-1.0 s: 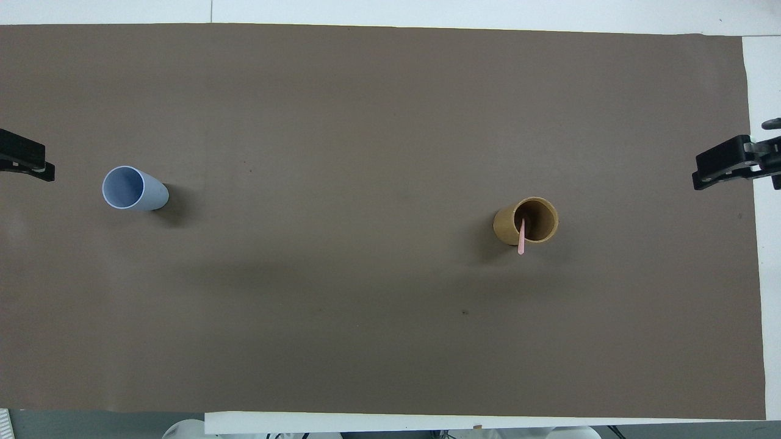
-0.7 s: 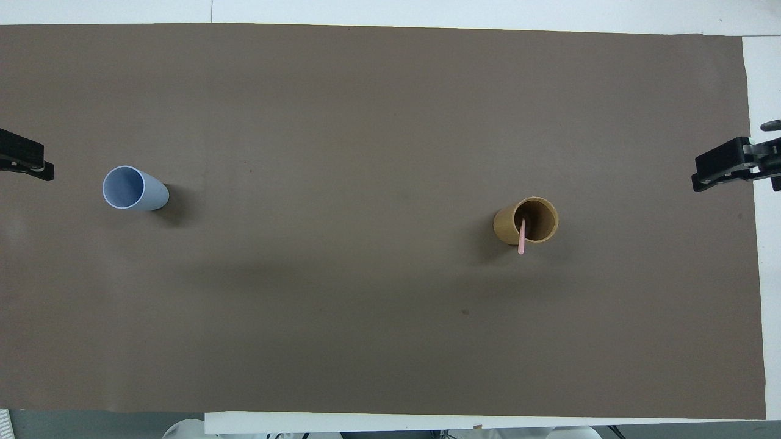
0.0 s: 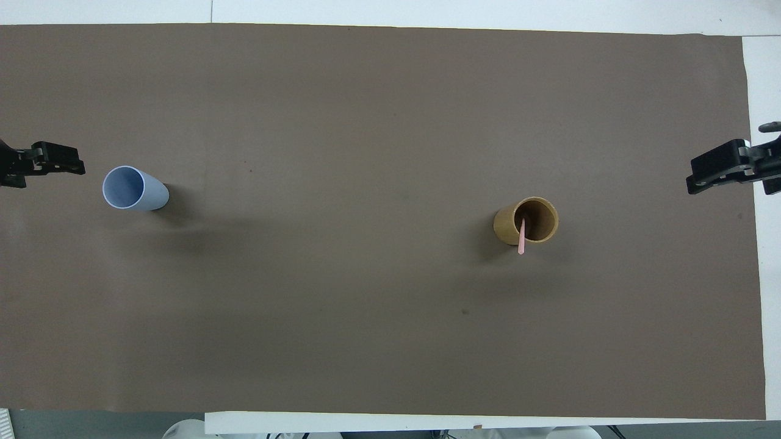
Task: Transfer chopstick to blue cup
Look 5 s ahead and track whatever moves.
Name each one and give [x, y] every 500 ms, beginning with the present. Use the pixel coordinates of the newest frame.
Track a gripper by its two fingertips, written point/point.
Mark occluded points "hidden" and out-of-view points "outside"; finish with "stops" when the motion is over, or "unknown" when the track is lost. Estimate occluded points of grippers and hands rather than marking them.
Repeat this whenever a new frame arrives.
blue cup: [134, 189] [134, 189] [134, 189] [155, 184] [241, 176] [301, 193] [316, 208] stops
robot's left gripper: [75, 166]/[18, 179] [103, 174]/[54, 187] [112, 181]/[70, 194] [111, 186]/[108, 188] [216, 184]/[214, 185] [282, 200]/[280, 202] [303, 194]/[281, 214] [197, 152]/[155, 198] [66, 181]/[2, 206] [45, 184]/outside [52, 188]/outside
robot's right gripper: [763, 186]/[691, 186] [763, 188]/[692, 187] [762, 188]/[690, 187] [762, 188]/[690, 187] [762, 188]/[690, 187] [757, 190]/[686, 190] [658, 201]/[594, 192] [553, 248]/[503, 226] [538, 264]/[501, 248] [534, 260]/[512, 250] [524, 256]/[520, 254]

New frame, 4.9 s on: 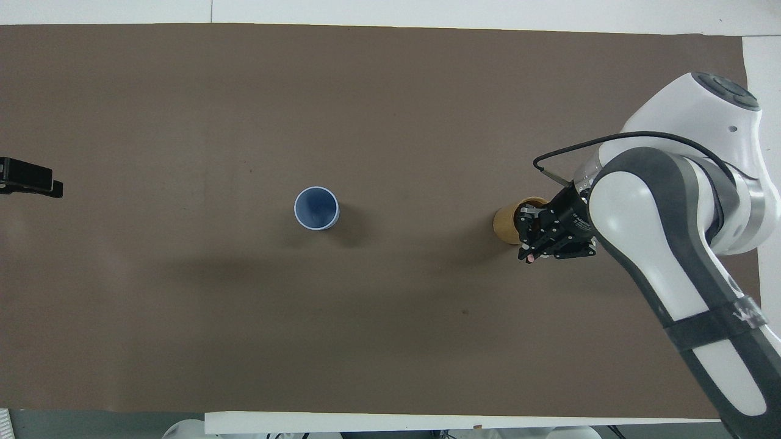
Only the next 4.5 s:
pink chopstick: [526, 237] [526, 233] [516, 211] [344, 194] [260, 209] [274, 216] [288, 222] [296, 224] stops
robot's right gripper: [524, 256]/[520, 254] [530, 254]/[525, 252] [517, 239]/[512, 236] [314, 209]/[311, 204] [231, 216]/[229, 210] [246, 225]/[244, 219] [258, 237]/[253, 224] [303, 218]/[276, 158] [557, 147]/[505, 115] outside/[710, 181]

